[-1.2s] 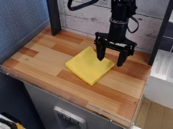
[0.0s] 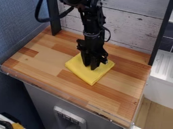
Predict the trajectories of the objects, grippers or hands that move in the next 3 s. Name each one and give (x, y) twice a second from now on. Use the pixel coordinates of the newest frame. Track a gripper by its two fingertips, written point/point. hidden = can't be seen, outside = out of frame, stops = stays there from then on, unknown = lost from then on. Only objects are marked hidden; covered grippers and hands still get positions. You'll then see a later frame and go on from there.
folded yellow cloth: (90, 65) (92, 65) (95, 65) (97, 65) (98, 64) (99, 64) (99, 63)
black robot gripper: (87, 66)/(93, 69) (89, 66)/(94, 69) (92, 67)/(96, 69) (95, 67)/(98, 68) stops

